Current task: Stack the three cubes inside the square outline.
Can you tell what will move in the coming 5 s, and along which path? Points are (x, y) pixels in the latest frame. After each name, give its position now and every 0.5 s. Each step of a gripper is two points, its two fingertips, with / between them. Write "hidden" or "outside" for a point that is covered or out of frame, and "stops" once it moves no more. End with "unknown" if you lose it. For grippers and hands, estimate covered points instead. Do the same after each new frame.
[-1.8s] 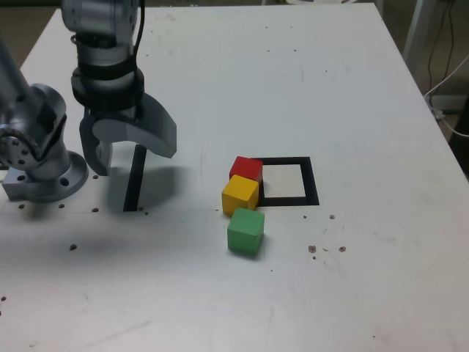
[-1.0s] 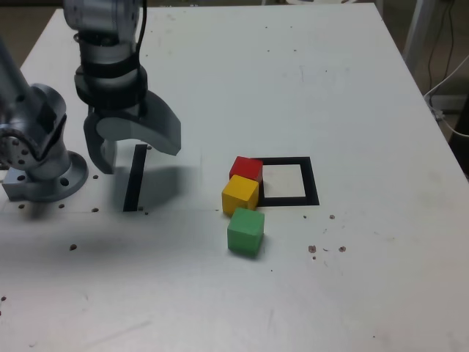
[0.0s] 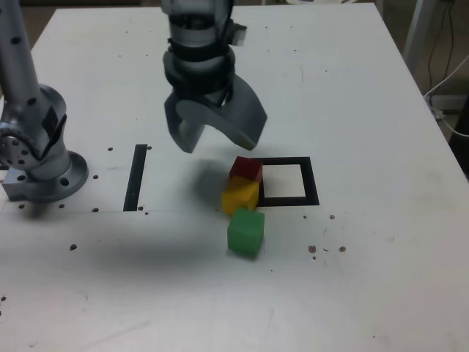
red cube: (246, 175) (246, 175) (246, 175) (243, 174) (251, 170) (275, 169) (279, 168) (283, 169) stops
gripper: (257, 159)/(198, 143) (275, 172)/(220, 153) (260, 184)/(232, 173) (252, 180)/(233, 172) (261, 177)/(241, 171) (289, 172)/(269, 167) (289, 169)/(268, 166) (308, 174)/(267, 168) (323, 174)/(263, 166) (290, 131)/(228, 128) (275, 152)/(212, 135)

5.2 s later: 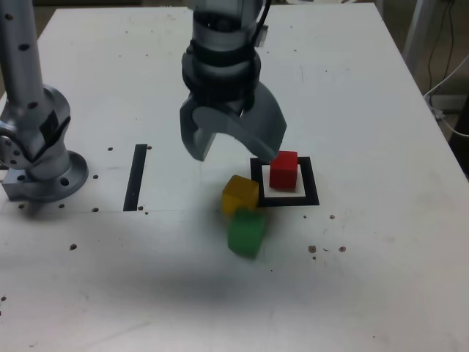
yellow cube: (240, 196) (240, 196) (240, 196) (237, 194) (230, 192) (242, 176) (265, 155) (282, 141) (283, 145) stops
gripper: (273, 168)/(210, 149) (267, 194)/(208, 174) (266, 213)/(217, 194) (245, 205)/(227, 199) (242, 205)/(225, 199) (234, 163)/(216, 158) (276, 141)/(257, 137) (290, 153)/(271, 150) (290, 156)/(272, 152) (326, 165)/(264, 152) (325, 155)/(262, 144)

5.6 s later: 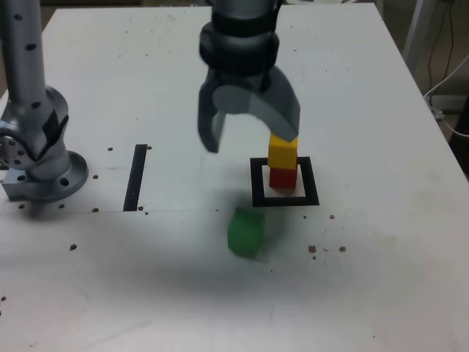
green cube: (245, 231) (245, 231) (245, 231) (244, 231) (235, 224) (234, 187) (259, 124) (280, 111) (284, 119) (284, 125) (287, 130)
gripper: (289, 154)/(220, 142) (274, 210)/(205, 190) (275, 244)/(215, 223) (244, 253)/(224, 245) (242, 255)/(222, 247) (228, 202)/(207, 195) (266, 139)/(244, 136) (289, 134)/(268, 131) (291, 143)/(270, 139) (296, 149)/(269, 144) (332, 160)/(266, 147)

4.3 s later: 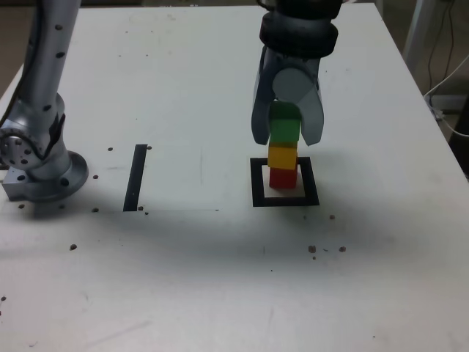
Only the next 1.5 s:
green cube: (284, 122) (285, 129) (289, 131) (289, 131)
gripper: (292, 145)/(271, 142) (333, 159)/(268, 146) (330, 160)/(262, 146) (301, 116)/(230, 109)

